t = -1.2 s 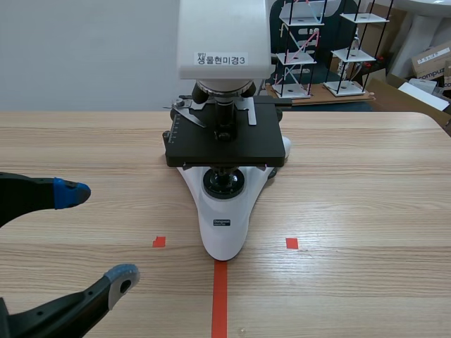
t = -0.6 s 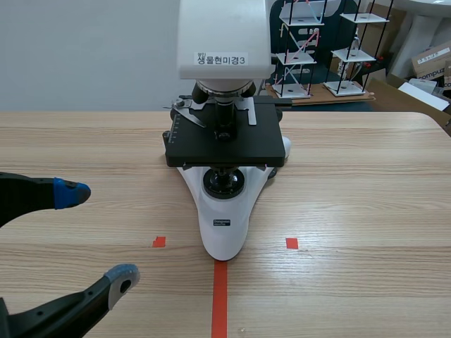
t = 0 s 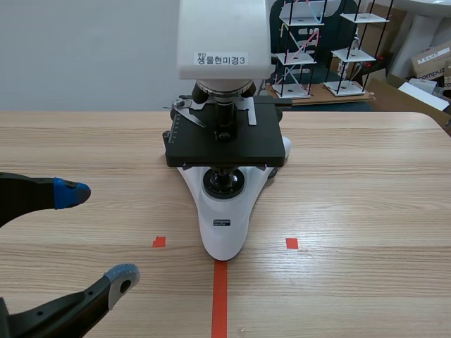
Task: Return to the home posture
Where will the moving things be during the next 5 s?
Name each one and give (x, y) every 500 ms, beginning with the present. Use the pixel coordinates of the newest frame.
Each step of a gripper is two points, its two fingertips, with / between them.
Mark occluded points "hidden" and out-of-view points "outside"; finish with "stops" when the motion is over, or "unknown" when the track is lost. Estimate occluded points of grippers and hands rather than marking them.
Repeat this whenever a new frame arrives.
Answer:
robot's right gripper: outside outside outside outside (332, 158)/(420, 85) (342, 298)/(422, 219) (375, 332)/outside (363, 317)/(446, 222) outside/(419, 236) (316, 276)/(398, 191) (294, 264)/(366, 172)

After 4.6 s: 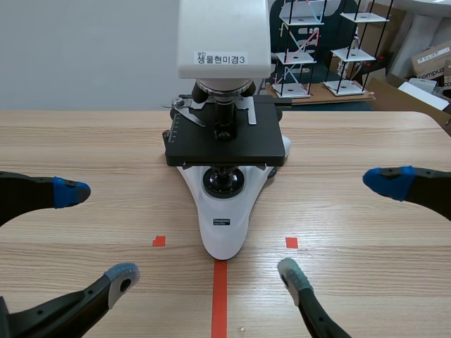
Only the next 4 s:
robot's right gripper: (303, 269)/(379, 182) (293, 268)/(365, 175) (294, 274)/(363, 184) stops

